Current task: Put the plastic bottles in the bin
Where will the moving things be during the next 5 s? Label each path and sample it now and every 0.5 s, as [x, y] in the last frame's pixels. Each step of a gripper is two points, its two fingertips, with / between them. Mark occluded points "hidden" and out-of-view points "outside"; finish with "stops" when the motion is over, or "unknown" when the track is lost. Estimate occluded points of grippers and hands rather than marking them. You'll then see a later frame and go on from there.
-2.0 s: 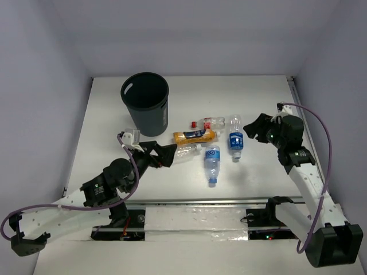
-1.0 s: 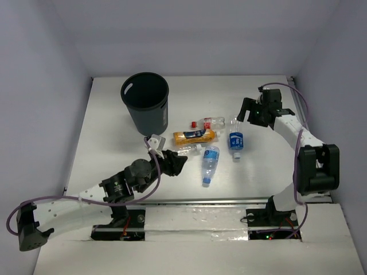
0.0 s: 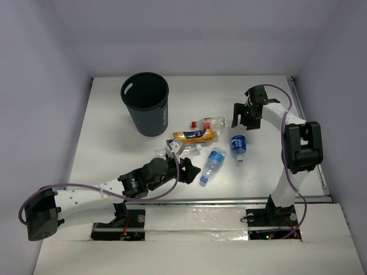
clear bottle with dark blue label and white cap: [239, 140] [240, 138] [221, 101] [167, 77] [156, 70] [148, 91] [148, 103] [149, 105] [149, 105] [149, 105] hidden
clear bottle with light blue label and blue cap: [213, 165] [213, 165] [214, 166] [214, 165] [214, 165] [214, 165] [214, 165] [214, 165] [214, 165] [221, 155] [166, 91]
left gripper: [201, 169]/[189, 159] [201, 169]/[189, 159] [201, 171]/[190, 161] [196, 174]/[182, 164] [192, 175]/[178, 165] [191, 173]/[178, 163] [201, 168]/[192, 156] [218, 172]/[224, 151] [226, 173]/[236, 154] [227, 162]/[236, 141] [174, 84]/[167, 76]
right gripper: [232, 127]/[245, 128] [236, 128]/[247, 128] [217, 84]/[228, 90] [164, 60]/[175, 70] [154, 55]/[164, 66] [142, 64]/[155, 73] [175, 72]/[185, 90] [217, 96]/[230, 117] [223, 105]/[238, 127] [238, 110]/[251, 135] [223, 121]/[236, 141]

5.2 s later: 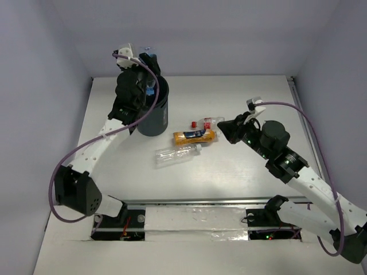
clear unlabelled bottle: [177, 154] [177, 154] [177, 154] [177, 154] [177, 155] [177, 162] [171, 157] [158, 61] [146, 77] [136, 96] [135, 97]
left gripper: [156, 58]/[143, 54] [154, 59]/[145, 55] [155, 57]/[144, 55] [153, 64]/[145, 64] [136, 107]/[128, 107] [134, 116]/[124, 114] [130, 118]/[119, 117] [126, 122]/[115, 121] [128, 121]/[116, 121] [135, 121]/[122, 119] [158, 119]/[148, 117]
right gripper: [217, 124]/[231, 143] [206, 133]/[221, 148] [183, 143]/[195, 153] [160, 148]/[175, 165] [152, 154]/[171, 166] [149, 161]/[169, 172] [145, 152]/[165, 166] [143, 57]/[160, 50] [134, 63]/[150, 55] [134, 75]/[150, 72] [178, 77]/[193, 101]

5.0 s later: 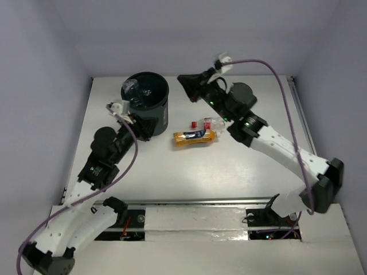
orange bottle with white cap: [196, 137] [196, 137] [196, 137] [196, 138] [197, 141] [197, 147] [195, 133] [174, 89] [144, 61] [148, 72] [150, 82]
left gripper: [158, 119]/[148, 117] [204, 144]/[206, 125] [211, 148]/[221, 132] [209, 150]/[221, 134] [207, 152]/[220, 136] [206, 156]/[218, 139] [207, 136]/[208, 122] [189, 81]/[174, 74] [153, 49]/[140, 45] [155, 59]/[144, 58] [159, 64]/[149, 65]
right gripper: [178, 77]/[193, 101] [231, 108]/[240, 106] [233, 112]/[248, 112] [229, 114]/[245, 113] [227, 114]/[243, 113] [226, 115]/[243, 113] [227, 115]/[243, 113] [225, 116]/[240, 114] [221, 118]/[236, 115] [220, 118]/[235, 115] [218, 119]/[231, 116]

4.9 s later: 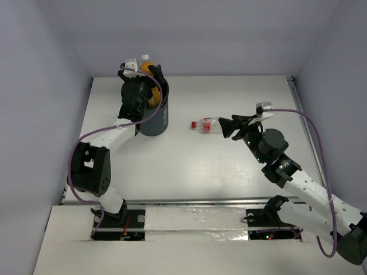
small bottle with red cap and label: [209, 123] [209, 123] [209, 123] [209, 123] [212, 132] [207, 118] [170, 73] [149, 84] [152, 93] [156, 93] [156, 93]
left gripper: [160, 65]/[150, 65] [151, 54]/[142, 56] [145, 68]/[138, 67] [141, 121]/[132, 119] [141, 124]/[131, 121] [140, 125]/[129, 123] [132, 125]/[118, 124] [131, 125]/[115, 124] [134, 125]/[111, 124] stops
right gripper: [218, 119]/[232, 115] [208, 120]/[219, 122] [194, 115]/[204, 126] [189, 106]/[202, 123] [190, 119]/[204, 136] [189, 101]/[198, 119] [157, 70]/[174, 82] [139, 78]/[151, 88] [143, 82]/[151, 92] [156, 76]/[172, 66] [218, 101]/[230, 96]

